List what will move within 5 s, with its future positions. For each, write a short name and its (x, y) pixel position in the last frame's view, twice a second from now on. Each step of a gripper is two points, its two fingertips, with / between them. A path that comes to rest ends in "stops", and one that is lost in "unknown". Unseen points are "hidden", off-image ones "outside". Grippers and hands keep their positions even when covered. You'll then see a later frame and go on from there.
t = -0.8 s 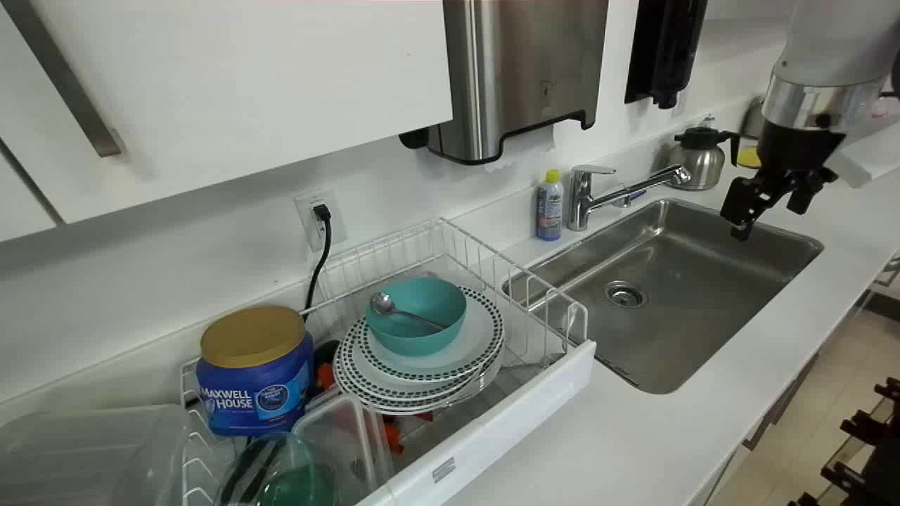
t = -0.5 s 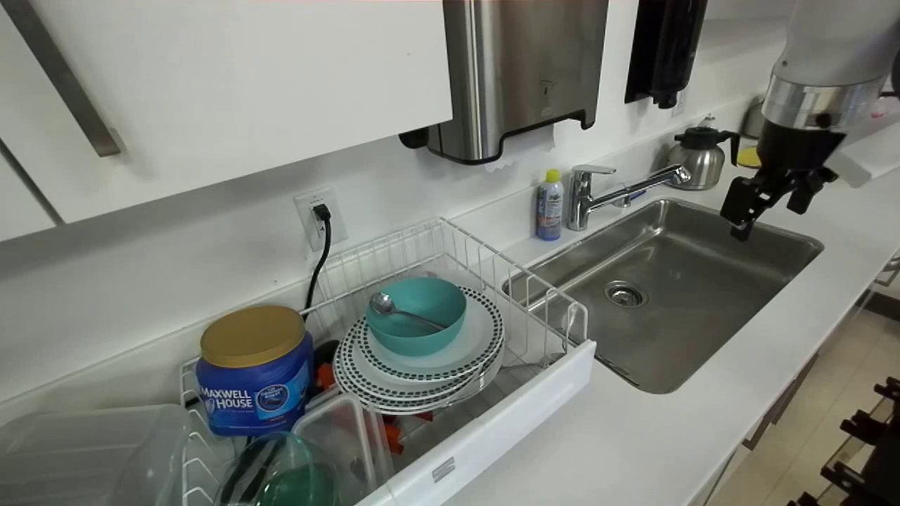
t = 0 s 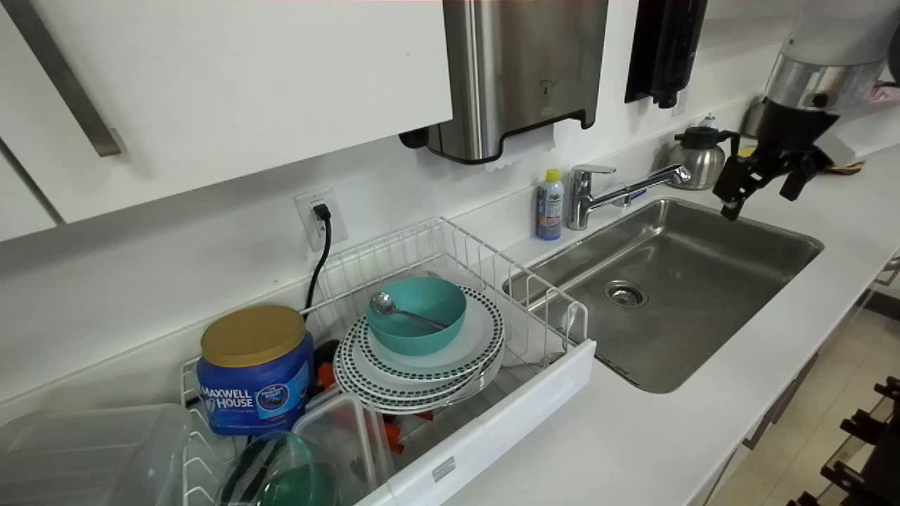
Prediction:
gripper: (782, 198)/(729, 218) (762, 168)/(708, 166) (752, 176)/(703, 157) (734, 176)/(690, 150) (690, 171)/(665, 136) (674, 177)/(670, 142) (672, 181)/(671, 147) (670, 198)/(667, 164) (657, 194)/(655, 158) (647, 208)/(638, 173) (645, 202)/(636, 168)

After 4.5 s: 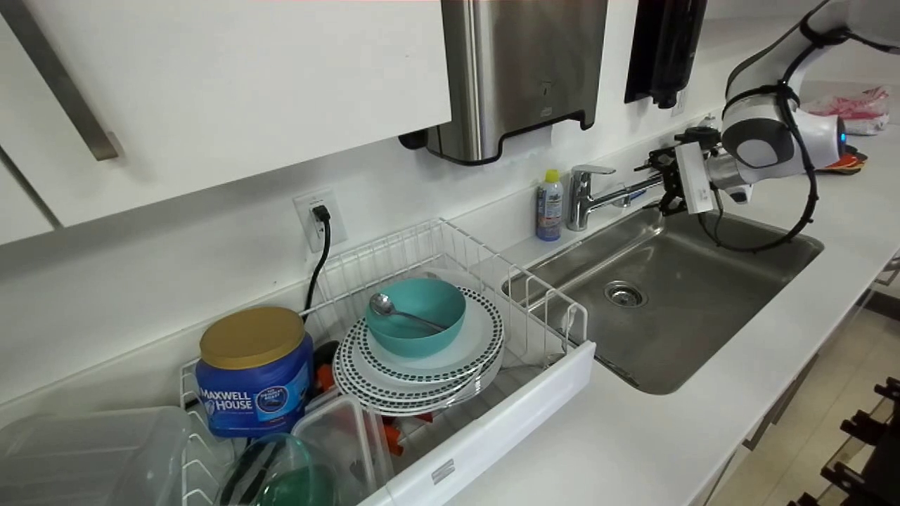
gripper: (646, 208)/(638, 174) (644, 201)/(636, 167) (631, 186)/(623, 154) (620, 186)/(613, 154) (614, 185)/(607, 156) (607, 174)/(604, 162) (604, 169)/(604, 165) (603, 166)/(602, 163) (601, 163)/(600, 160) stops

